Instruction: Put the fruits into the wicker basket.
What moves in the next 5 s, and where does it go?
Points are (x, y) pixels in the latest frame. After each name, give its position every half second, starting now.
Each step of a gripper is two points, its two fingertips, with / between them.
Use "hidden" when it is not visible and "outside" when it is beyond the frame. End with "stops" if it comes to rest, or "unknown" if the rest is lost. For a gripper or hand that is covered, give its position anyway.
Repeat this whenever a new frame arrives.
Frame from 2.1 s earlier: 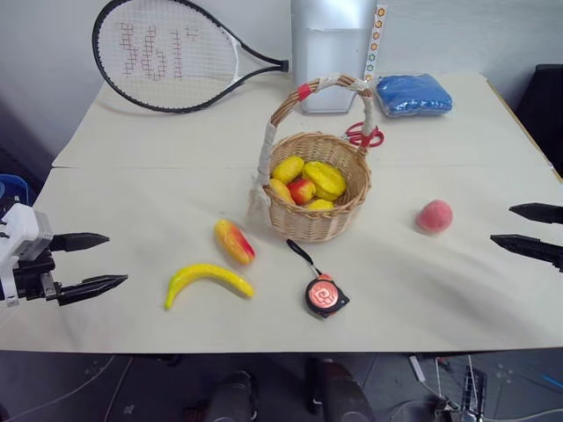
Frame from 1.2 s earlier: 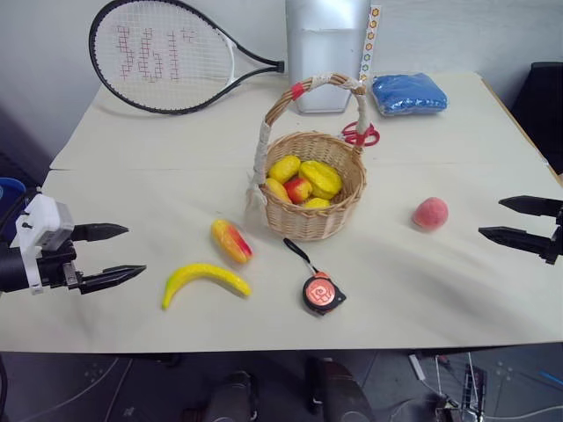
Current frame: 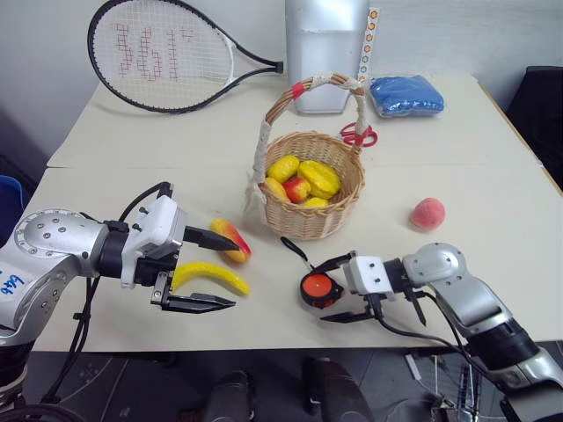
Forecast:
orange and black tape measure: (320, 290) (312, 286) (369, 253) (505, 267) (512, 264) (517, 266) (517, 266) (522, 270) (528, 274) (533, 277) (533, 277)
yellow banana: (204, 277) (204, 277) (209, 274) (204, 276) (201, 278) (206, 278) (206, 278) (213, 231) (225, 171) (242, 119) (275, 113)
red and yellow mango: (230, 240) (230, 240) (237, 240) (230, 240) (228, 242) (232, 241) (232, 241) (235, 240) (242, 239) (248, 237) (248, 237)
pink peach: (428, 214) (424, 215) (436, 219) (426, 214) (423, 213) (428, 215) (431, 215) (432, 216) (439, 219) (445, 221) (449, 221)
wicker basket: (309, 175) (309, 175) (319, 177) (310, 175) (306, 175) (312, 175) (312, 175) (315, 175) (323, 176) (335, 173) (353, 161)
left gripper: (239, 248)/(236, 303) (242, 239)/(238, 295) (252, 229)/(250, 285) (274, 204)/(274, 261) (249, 221)/(252, 273) (124, 272)/(138, 316) (159, 243)/(174, 287) (185, 203)/(196, 237) (204, 152)/(213, 177) (227, 107)/(235, 124) (257, 101)/(268, 117)
right gripper: (311, 271)/(318, 318) (296, 268)/(304, 305) (358, 234)/(353, 271) (500, 252)/(483, 276) (494, 233)/(466, 258) (406, 217)/(409, 263) (390, 216)/(392, 264) (389, 216)/(387, 260) (389, 213)/(383, 256) (393, 207)/(381, 248) (407, 190)/(386, 227)

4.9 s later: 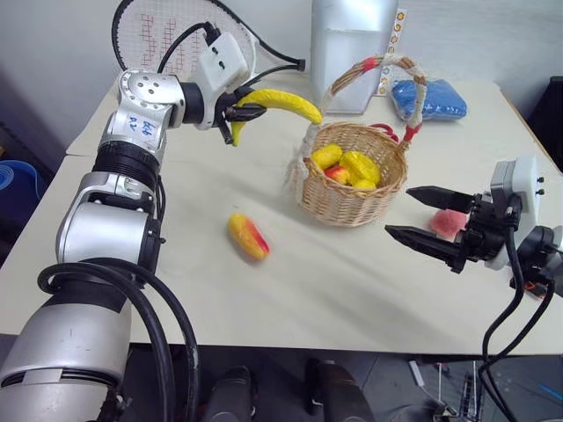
orange and black tape measure: (533, 277) (533, 277) (532, 274) (531, 273) (522, 265) (526, 272) (526, 272) (527, 273) (531, 277) stops
yellow banana: (274, 105) (278, 145) (345, 139) (357, 162) (324, 164) (331, 164) (328, 164) (330, 165) (338, 165) stops
red and yellow mango: (248, 237) (248, 237) (247, 237) (246, 236) (238, 238) (244, 236) (241, 238) (253, 225) (311, 160) (343, 144) (349, 170)
pink peach: (449, 221) (449, 221) (447, 218) (446, 217) (435, 215) (442, 217) (438, 216) (438, 217) (447, 220) stops
wicker basket: (354, 161) (353, 162) (350, 161) (349, 161) (339, 160) (347, 161) (342, 160) (344, 160) (352, 162) (356, 158) (355, 157)
left gripper: (256, 93)/(267, 109) (263, 133)/(272, 149) (323, 135)/(330, 148) (340, 129)/(355, 149) (289, 152)/(311, 182) (160, 210)/(176, 249) (216, 221)/(211, 265) (258, 215)/(251, 247) (313, 147)/(323, 172) (337, 139)/(351, 154) (336, 118)/(366, 140)
right gripper: (406, 191)/(384, 227) (414, 189)/(391, 226) (431, 185)/(404, 220) (436, 189)/(407, 222) (429, 190)/(402, 225) (412, 186)/(390, 222) (397, 193)/(380, 229) (401, 195)/(382, 229) (406, 188)/(384, 222) (423, 181)/(397, 208) (428, 184)/(400, 211)

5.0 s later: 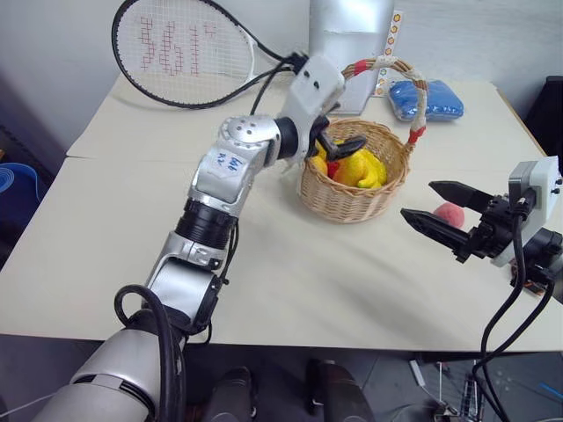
orange and black tape measure: (531, 277) (530, 274) (523, 269) (523, 269) (522, 268) (520, 267) (525, 268) (521, 265) stops
yellow banana: (341, 163) (342, 162) (339, 161) (338, 161) (335, 160) (331, 159) (335, 159) (333, 157) (331, 155) (348, 156) (421, 169)
red and yellow mango: (349, 170) (347, 170) (340, 171) (339, 170) (336, 170) (330, 169) (327, 167) (323, 163) (319, 159) (333, 160) (400, 170)
pink peach: (448, 218) (444, 219) (437, 217) (437, 215) (426, 197) (377, 146) (343, 145) (342, 143) (341, 141) (363, 151) (438, 177)
wicker basket: (355, 157) (353, 159) (345, 158) (344, 158) (342, 157) (337, 156) (343, 153) (340, 151) (337, 148) (350, 150) (416, 164)
left gripper: (336, 118)/(366, 140) (258, 173)/(267, 212) (250, 185)/(254, 236) (271, 182)/(276, 236) (267, 165)/(275, 219) (259, 158)/(272, 208) (257, 155)/(271, 205) (255, 150)/(269, 200) (253, 145)/(268, 195) (254, 141)/(271, 191) (269, 140)/(283, 190)
right gripper: (428, 184)/(400, 211) (510, 231)/(474, 251) (501, 222)/(465, 237) (457, 206)/(428, 221) (434, 194)/(408, 206) (388, 148)/(359, 162) (372, 149)/(345, 164) (373, 141)/(357, 159) (374, 133)/(368, 154) (389, 133)/(390, 155) (452, 157)/(452, 181)

